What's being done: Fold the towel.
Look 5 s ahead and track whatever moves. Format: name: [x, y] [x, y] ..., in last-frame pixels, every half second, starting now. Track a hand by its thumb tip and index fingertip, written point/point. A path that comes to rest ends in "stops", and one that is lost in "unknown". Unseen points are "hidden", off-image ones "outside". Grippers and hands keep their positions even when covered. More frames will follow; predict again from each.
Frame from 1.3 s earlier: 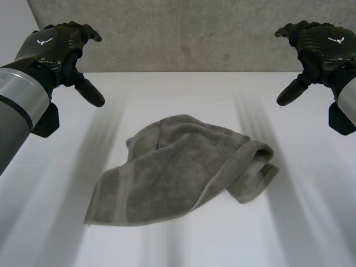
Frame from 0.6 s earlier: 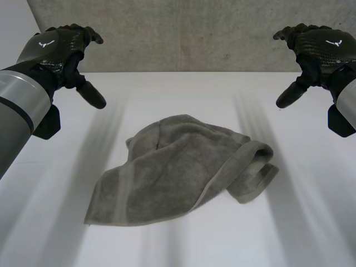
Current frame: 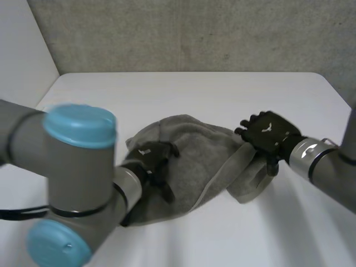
gray towel: [178, 170] [178, 170] [178, 170] [178, 170] [178, 170] [178, 170] [177, 169] [177, 166] [179, 158] [179, 154] [180, 155]
left robot hand: [171, 200]/[177, 155] [156, 198]/[164, 161] [142, 196]/[151, 166] [127, 194]/[138, 171] [123, 197]/[133, 176] [121, 195]/[130, 172] [119, 193]/[127, 168] [119, 181]/[126, 157] [125, 152]/[129, 135] [120, 146]/[126, 127] [114, 176]/[125, 147]
right robot hand: [272, 173]/[237, 132] [264, 172]/[232, 135] [257, 170]/[227, 138] [249, 169]/[222, 141] [248, 173]/[220, 145] [248, 174]/[220, 146] [248, 174]/[219, 146] [247, 175]/[219, 147] [247, 175]/[220, 147] stops

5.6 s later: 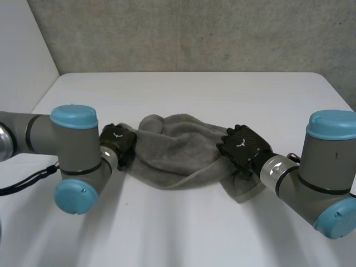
left robot hand: [123, 166]/[132, 154] [125, 159]/[134, 149] [121, 151]/[128, 131] [118, 143]/[122, 113] [114, 134]/[116, 95] [110, 125]/[109, 74] [118, 129]/[117, 72] [165, 193]/[171, 152] [173, 194]/[175, 161] [159, 186]/[162, 160] [145, 177]/[149, 159]
right robot hand: [246, 175]/[220, 149] [251, 173]/[224, 145] [258, 158]/[236, 122] [265, 142]/[247, 98] [271, 128]/[258, 76] [275, 114]/[265, 57] [277, 114]/[263, 53] [253, 177]/[219, 142] [218, 187]/[194, 162] [228, 181]/[207, 159] [237, 175]/[221, 156]

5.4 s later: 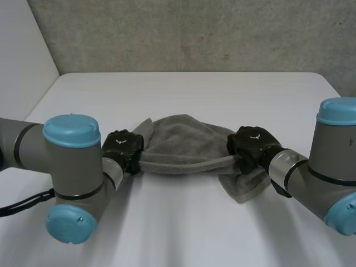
gray towel: [186, 154] [184, 156] [181, 161] [179, 165] [180, 164] [181, 161] [182, 159] [183, 157] [185, 154] [188, 149] [190, 146]
left robot hand: [134, 171]/[139, 159] [124, 182]/[129, 163] [119, 181]/[125, 154] [131, 181]/[141, 154] [162, 191]/[170, 162] [171, 189]/[177, 163] [159, 174]/[165, 154] [148, 159]/[154, 145] [147, 163]/[157, 147] [153, 180]/[170, 157] [151, 185]/[170, 156]
right robot hand: [245, 170]/[231, 154] [245, 171]/[231, 156] [246, 170]/[231, 157] [239, 166]/[225, 154] [226, 149]/[214, 136] [223, 146]/[211, 132] [228, 157]/[213, 141] [232, 167]/[216, 151] [233, 175]/[213, 156] [231, 180]/[208, 157] [234, 176]/[208, 146]

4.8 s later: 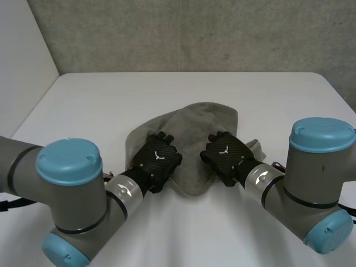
gray towel: [190, 146] [191, 146] [190, 145] [190, 122] [187, 87] [184, 99] [196, 137] [196, 137] [196, 138] [196, 139] [197, 141]
left robot hand: [156, 190]/[178, 162] [142, 177]/[159, 147] [140, 178]/[153, 152] [129, 134]/[138, 115] [118, 77]/[126, 60] [112, 113]/[123, 94] [117, 178]/[129, 157] [113, 174]/[124, 155] [104, 173]/[114, 152] [100, 171]/[110, 150] [102, 170]/[112, 147]
right robot hand: [230, 184]/[204, 159] [241, 166]/[214, 126] [255, 166]/[234, 144] [266, 124]/[248, 106] [272, 74]/[257, 55] [267, 120]/[245, 93] [263, 177]/[237, 137] [261, 180]/[245, 151] [274, 180]/[252, 156] [287, 181]/[263, 160] [285, 184]/[261, 164]

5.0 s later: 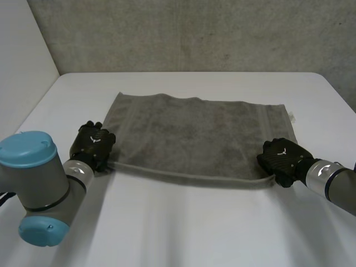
gray towel: [197, 141] [197, 142] [199, 140] [202, 136] [204, 137] [204, 137] [207, 144] [208, 148] [207, 145] stops
left robot hand: [102, 170]/[112, 147] [103, 169]/[113, 147] [109, 165]/[116, 148] [114, 163]/[118, 151] [113, 165]/[119, 151] [97, 162]/[106, 144] [86, 139]/[96, 122] [93, 130]/[104, 108] [101, 129]/[112, 97] [105, 136]/[116, 94] [98, 165]/[111, 119]
right robot hand: [285, 184]/[261, 164] [281, 186]/[259, 165] [290, 179]/[270, 160] [305, 167]/[289, 150] [315, 165]/[298, 148] [330, 163]/[309, 144] [335, 148]/[313, 130] [322, 136]/[303, 115] [310, 125]/[291, 96] [303, 127]/[284, 91] [315, 170]/[293, 135]

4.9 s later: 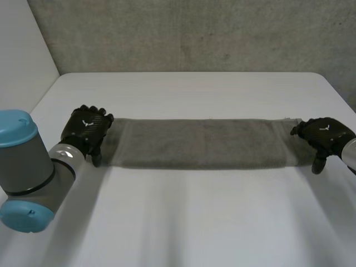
gray towel: [205, 144] [205, 144] [236, 147] [218, 147] [208, 148] [209, 148] [207, 149] [205, 151] [201, 154] [201, 155] [195, 153]
left robot hand: [97, 164]/[111, 119] [101, 166]/[113, 121] [98, 165]/[108, 120] [98, 165]/[109, 120] [113, 164]/[124, 120] [151, 161]/[162, 119] [157, 168]/[168, 133] [155, 179]/[167, 151] [147, 185]/[158, 160] [141, 178]/[152, 146] [120, 154]/[128, 116]
right robot hand: [317, 170]/[293, 132] [308, 170]/[293, 145] [354, 146]/[349, 128] [247, 149]/[230, 128] [204, 156]/[182, 131] [256, 167]/[239, 136] [266, 178]/[252, 144] [266, 188]/[253, 153] [264, 185]/[253, 155] [269, 177]/[258, 156] [251, 138]/[236, 116]

